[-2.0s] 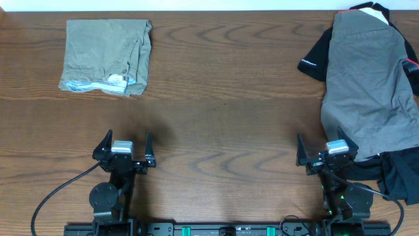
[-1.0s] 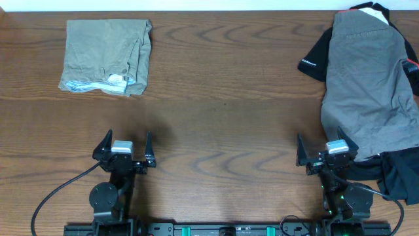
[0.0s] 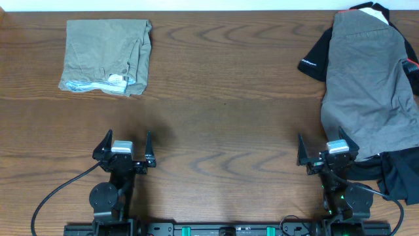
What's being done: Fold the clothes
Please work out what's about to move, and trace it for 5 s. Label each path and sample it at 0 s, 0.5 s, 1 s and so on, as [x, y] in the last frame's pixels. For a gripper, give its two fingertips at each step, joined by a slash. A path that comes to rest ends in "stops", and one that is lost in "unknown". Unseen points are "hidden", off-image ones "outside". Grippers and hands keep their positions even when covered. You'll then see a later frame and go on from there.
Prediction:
grey shorts: [369, 90] [369, 90] [369, 90] [369, 90] [369, 90] [369, 90] [369, 90] [369, 90] [369, 90] [352, 87] [273, 89]
robot's left gripper: [114, 131]/[150, 133] [114, 131]/[149, 133] [115, 131]/[149, 132] [111, 94]/[147, 96] [124, 83]/[157, 85] [140, 81]/[169, 80] [160, 85]/[190, 88] [160, 89]/[190, 91] [160, 89]/[190, 91] [160, 83]/[190, 85] [118, 75]/[153, 74]
robot's right gripper: [300, 134]/[337, 127] [301, 132]/[339, 125] [303, 130]/[341, 124] [309, 99]/[349, 91] [291, 53]/[323, 46] [320, 43]/[354, 45] [380, 52]/[407, 60] [413, 67]/outside [398, 81]/[399, 82] [374, 34]/[374, 34] [264, 37]/[264, 37]

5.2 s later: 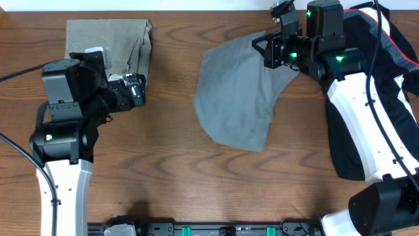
grey shorts: [242, 90] [264, 101] [263, 111] [266, 112] [271, 113] [274, 113] [274, 113] [274, 113] [274, 113] [274, 112] [270, 112]
robot's left gripper: [109, 82]/[144, 78] [114, 85]/[146, 79] [117, 84]/[148, 79] [116, 83]/[148, 78] [116, 83]/[148, 78] [89, 87]/[118, 73] [79, 95]/[105, 77] stops
robot's right gripper: [254, 44]/[254, 44] [266, 72]/[266, 72] [227, 111]/[228, 111] [241, 121]/[241, 121] [286, 96]/[303, 98] [251, 54]/[284, 45] [214, 70]/[239, 57] [227, 38]/[256, 27] [243, 46]/[264, 41] [249, 50]/[249, 50] [212, 64]/[212, 64]

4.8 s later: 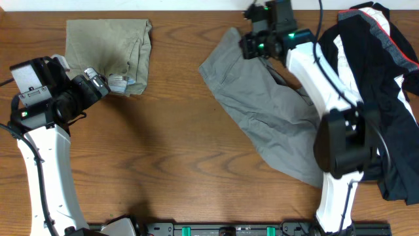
grey shorts: [273, 110] [266, 114] [263, 114] [262, 113] [262, 113] [263, 113] [263, 113] [264, 113] [264, 113] [248, 100] [233, 87]
robot's left gripper: [79, 97]/[106, 79] [78, 93]/[104, 75] [93, 96]/[119, 79] [154, 106]/[180, 97] [165, 109]/[190, 103] [175, 106]/[194, 98] [190, 107]/[191, 106] [191, 106]/[191, 105] [191, 106]/[191, 106] [190, 106]/[190, 105] [168, 81]/[169, 81]
robot's right gripper: [239, 45]/[239, 45] [181, 101]/[194, 92] [209, 63]/[229, 54] [242, 36]/[265, 28] [240, 37]/[261, 30] [238, 35]/[258, 29] [237, 33]/[255, 27] [238, 42]/[255, 38] [242, 50]/[257, 47] [246, 51]/[246, 51] [253, 33]/[253, 33]

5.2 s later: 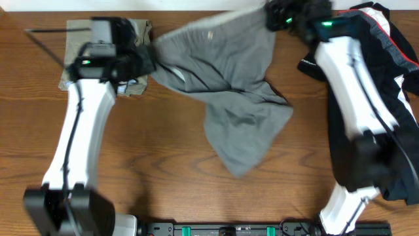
grey shorts: [227, 81] [231, 70] [237, 68] [233, 78] [230, 88] [227, 98] [227, 100] [227, 101] [227, 101] [227, 101] [235, 98]
robot's left gripper: [150, 57]/[150, 57] [131, 33]/[132, 33] [109, 25]/[110, 25] [96, 66]/[97, 66] [128, 42]/[129, 42] [156, 26]/[156, 26] [161, 27]/[188, 25] [151, 50]/[180, 47] [142, 56]/[175, 54] stops
robot's right gripper: [270, 4]/[270, 4] outside [372, 15]/[372, 15] [413, 69]/[413, 69] [355, 32]/[355, 32] [302, 21]/[302, 21] [277, 27]/[302, 27] [283, 38]/[311, 39] [262, 92]/[262, 92] [264, 112]/[264, 112] [283, 104]/[283, 104]

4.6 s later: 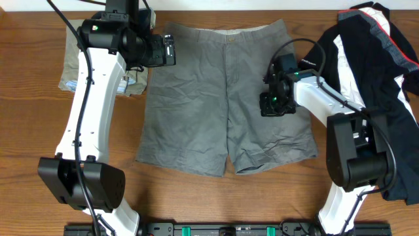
grey shorts: [227, 101] [237, 97] [244, 96] [250, 96] [250, 96] [250, 96] [250, 96] [243, 96] [236, 96] [229, 96] [229, 96]
robot's left gripper: [142, 57]/[174, 55] [142, 56]/[174, 54] [141, 47]/[173, 46] [149, 48]/[176, 50] [158, 56]/[183, 58] [167, 60]/[186, 61] [180, 64]/[181, 64] [157, 54]/[158, 54] [155, 58]/[156, 57] stops
robot's right gripper: [266, 112]/[266, 112] [291, 98]/[291, 98] [290, 71]/[307, 74] [259, 53]/[285, 49] [253, 64]/[277, 61] [244, 62]/[267, 57] [244, 66]/[269, 62] [248, 91]/[273, 90] [233, 110]/[257, 105] [226, 139]/[247, 133] [226, 158]/[239, 154]

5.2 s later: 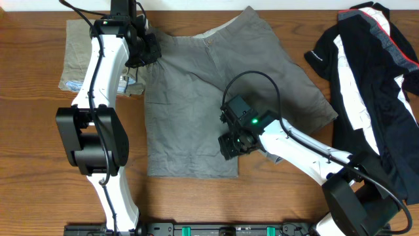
grey shorts: [229, 96] [230, 95] [223, 84] [224, 79] [225, 81] [226, 85] [228, 89] stops
robot's left gripper: [154, 56]/[155, 56] [147, 61]/[148, 61] [135, 80]/[135, 80] [155, 103]/[155, 103] [160, 116]/[160, 115] [158, 105]/[159, 105] [146, 100]/[162, 95] [121, 92]/[142, 83] [121, 100]/[140, 92] [126, 101]/[141, 94] [134, 98]/[134, 98]
robot's right gripper: [223, 151]/[240, 146] [237, 134]/[237, 134] [260, 96]/[260, 96] [271, 66]/[271, 66] [270, 69]/[270, 69] [271, 105]/[272, 105] [261, 92]/[288, 87] [232, 125]/[253, 112] [223, 146]/[241, 130] [226, 146]/[242, 130] [231, 171]/[245, 154]

